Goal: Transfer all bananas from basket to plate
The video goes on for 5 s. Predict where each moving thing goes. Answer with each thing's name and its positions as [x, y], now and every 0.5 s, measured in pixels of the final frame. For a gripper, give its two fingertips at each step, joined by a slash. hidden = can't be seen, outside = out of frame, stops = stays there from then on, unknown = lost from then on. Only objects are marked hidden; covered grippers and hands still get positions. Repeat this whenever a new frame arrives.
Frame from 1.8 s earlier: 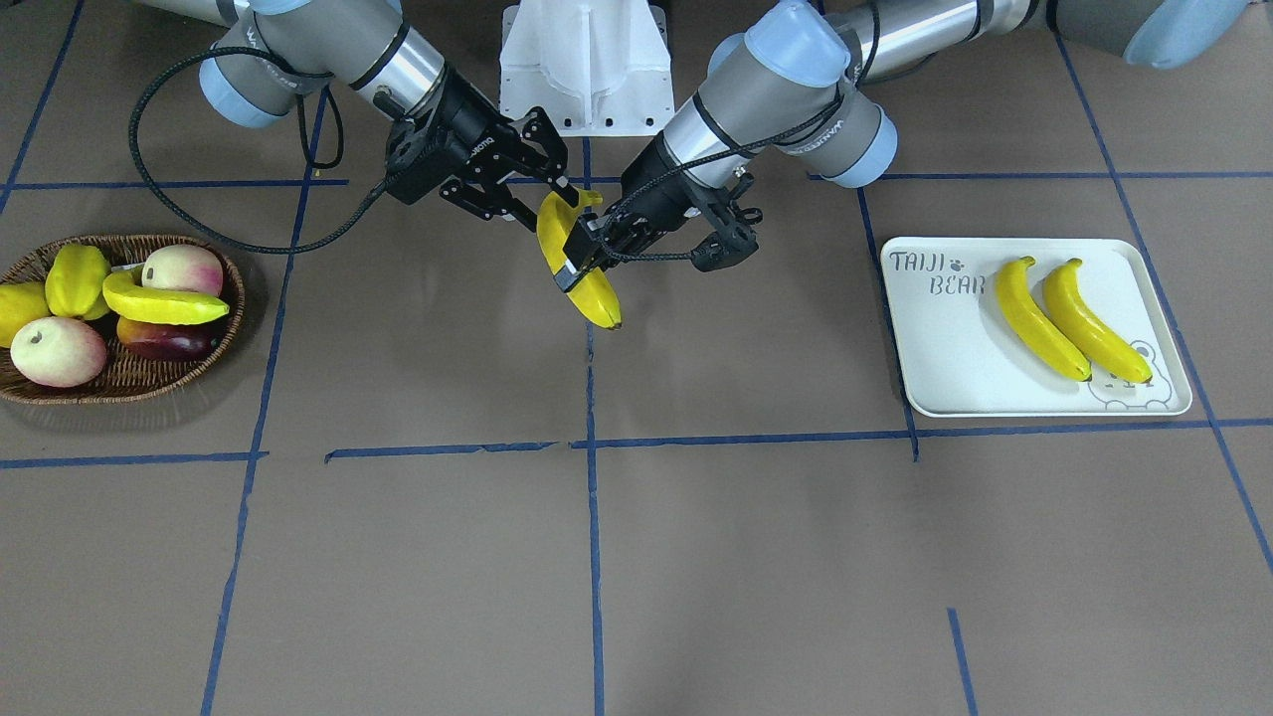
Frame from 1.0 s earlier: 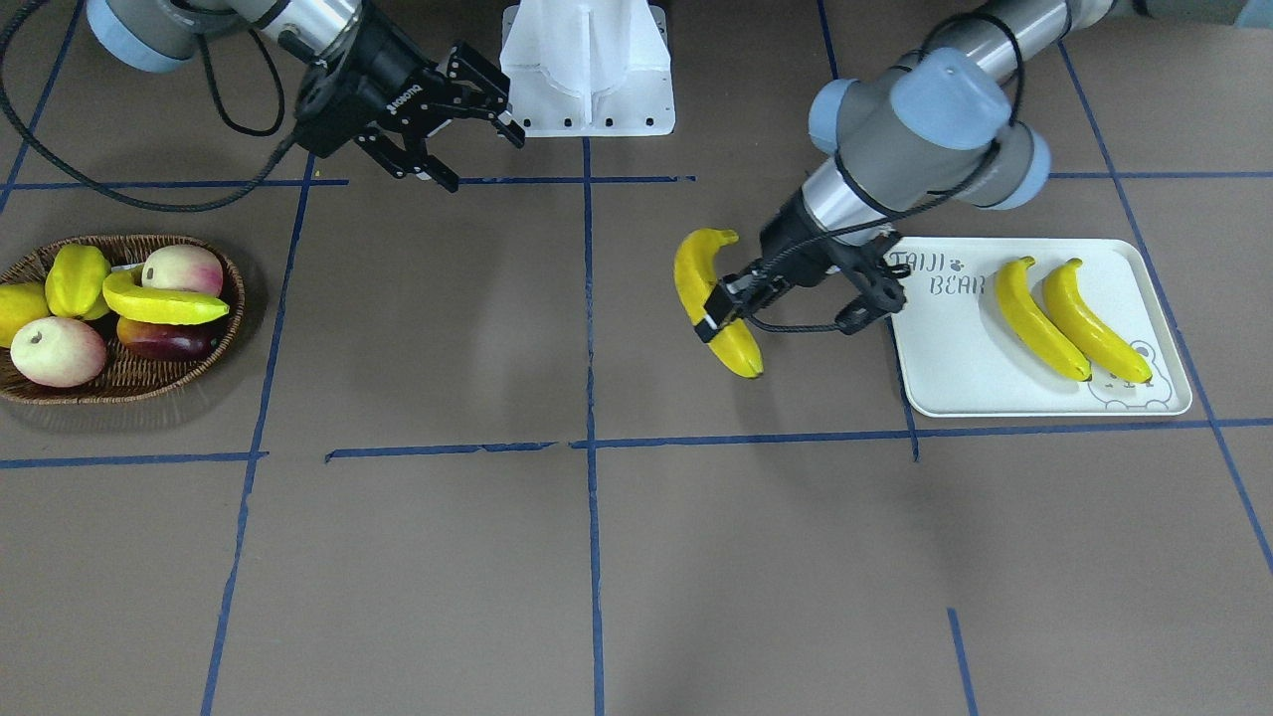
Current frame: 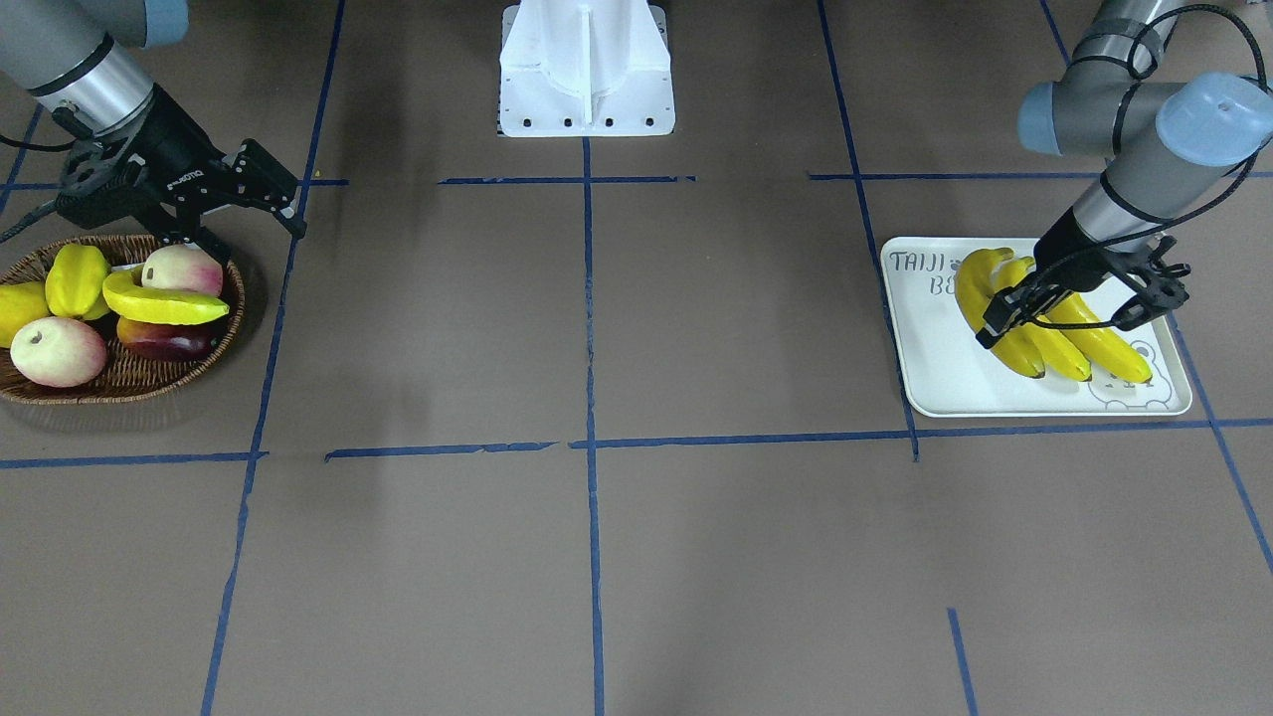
robot's left gripper: [995, 336]/[980, 343] [1040, 335]/[1003, 350] [1048, 330]/[1000, 349] [1046, 331]/[998, 349] [1046, 331]/[998, 349] [1044, 330]/[997, 347] [1043, 330]/[995, 347] stops
robot's right gripper: [305, 235]/[235, 259] [277, 250]/[207, 270] [193, 281]/[116, 309] [141, 297]/[72, 340] [147, 279]/[89, 327] [142, 282]/[92, 331] [143, 277]/[97, 326] [146, 273]/[101, 322] [148, 273]/[105, 322] [155, 272]/[112, 322] [160, 270]/[117, 320]

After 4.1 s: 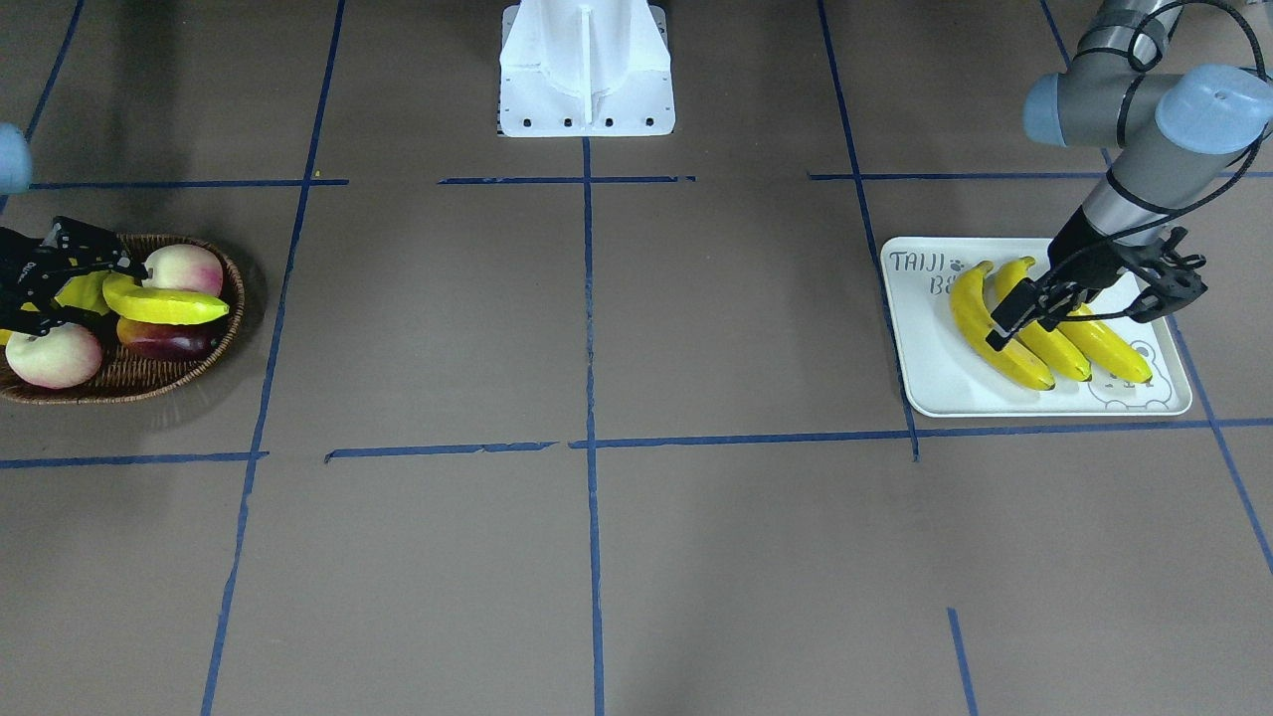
bright yellow long-stemmed banana: [161, 302] [161, 302] [161, 302] [157, 302] [131, 300] [105, 297] [187, 293] [332, 289] [471, 281] [544, 246] [557, 237]
robot's left gripper: [1040, 329]/[993, 346] [1035, 324]/[988, 341] [1035, 324]/[987, 340] [1034, 324]/[986, 340] [1030, 322]/[982, 337] [1023, 317]/[975, 331] [1007, 315]/[961, 329] [933, 325]/[888, 336] [800, 289]/[758, 290] [691, 263]/[650, 257] [637, 255]/[593, 247]
robot's right gripper: [149, 274]/[107, 321] [157, 271]/[114, 322] [160, 270]/[117, 320] [160, 278]/[129, 314] [155, 281]/[133, 307] [131, 286]/[114, 306] [130, 290]/[109, 308] [296, 298]/[274, 314] [489, 258]/[465, 275] [557, 226]/[533, 243] [573, 219]/[549, 236]

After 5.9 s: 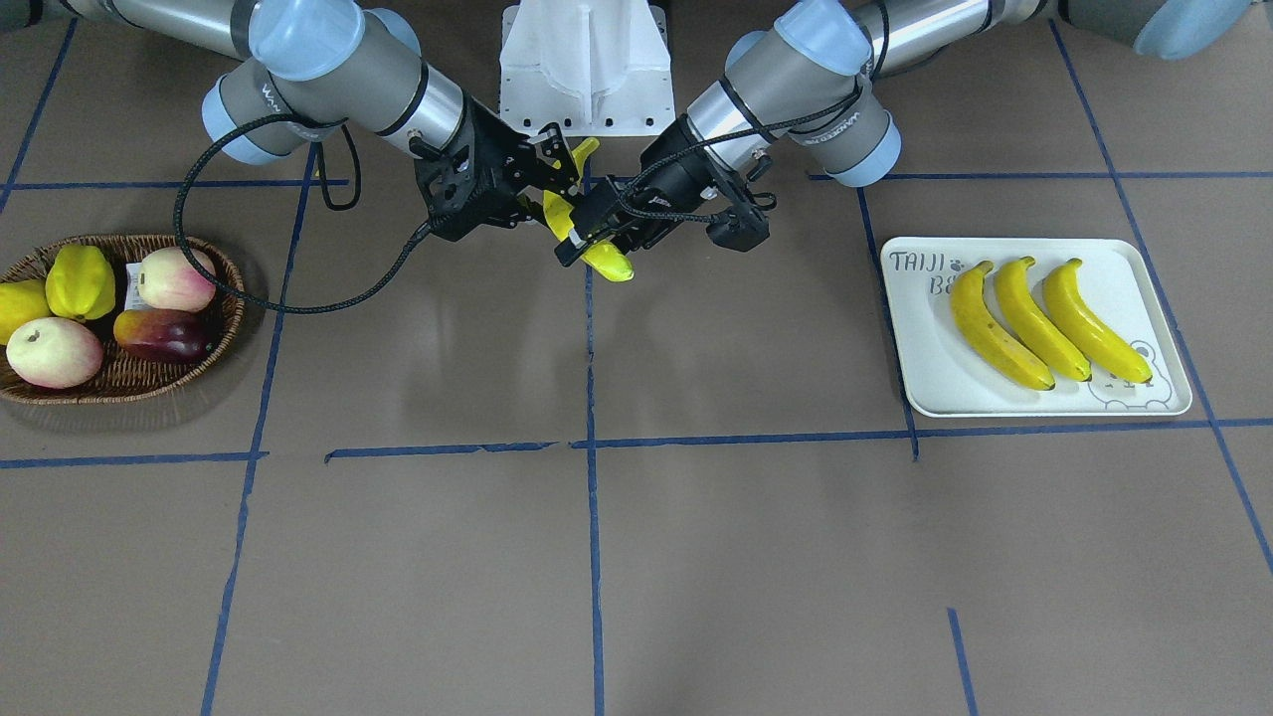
bright yellow long-stemmed banana: [577, 223] [577, 223] [606, 237] [656, 262] [750, 278] [934, 277] [999, 286] [1038, 297] [1026, 307] [1014, 318] [1006, 324]
robot's left gripper: [601, 263]/[560, 257] [583, 264]/[562, 261] [587, 267]/[566, 264] [618, 301]/[598, 301] [776, 329]/[757, 330] [950, 317]/[934, 319] [1016, 330]/[1001, 334] [1064, 327]/[1047, 330] [1100, 308]/[1066, 313] [1175, 309]/[1146, 312] outside
robot's right gripper: [587, 204]/[563, 222] [589, 203]/[558, 225] [596, 185]/[538, 229] [592, 153]/[534, 201] [507, 170]/[446, 214] [451, 216]/[384, 250] [426, 236]/[358, 267] [391, 254]/[322, 283] [302, 294]/[223, 320] [148, 322]/[54, 346] outside

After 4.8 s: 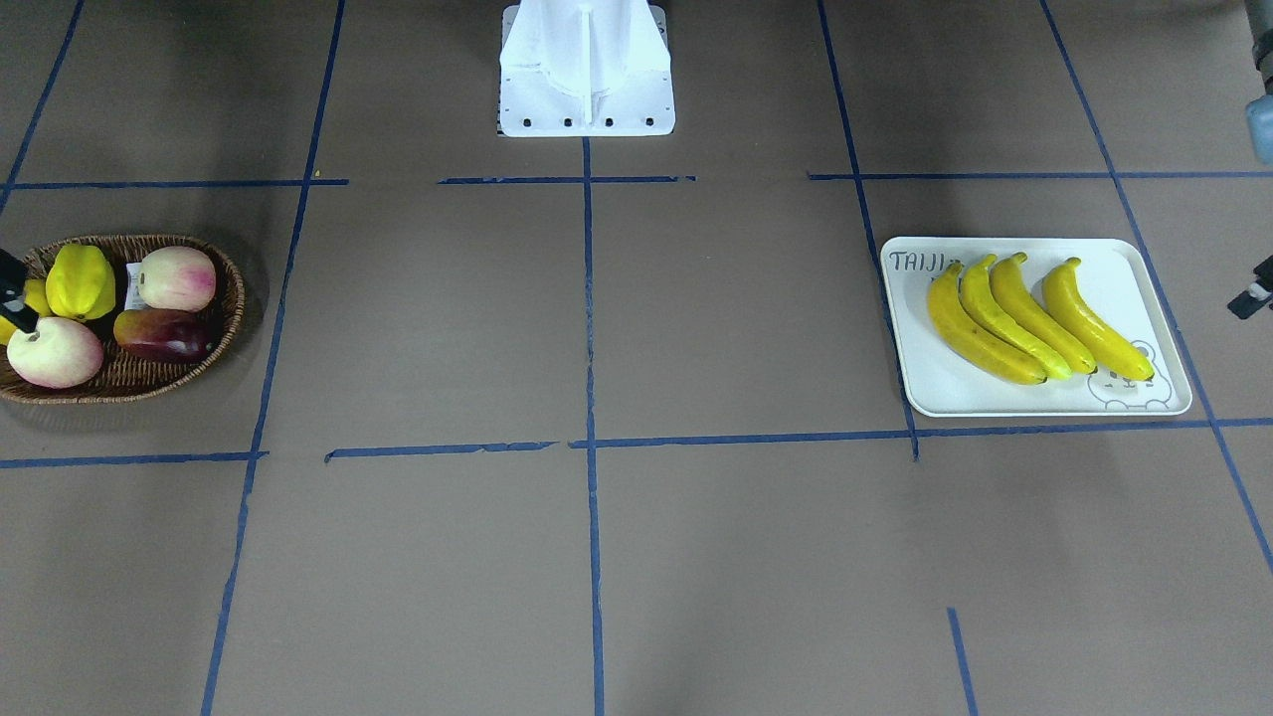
robot's left gripper: outside/[1241, 315] outside outside outside stops
robot's right gripper: [22, 329]/outside outside outside outside outside outside outside stops

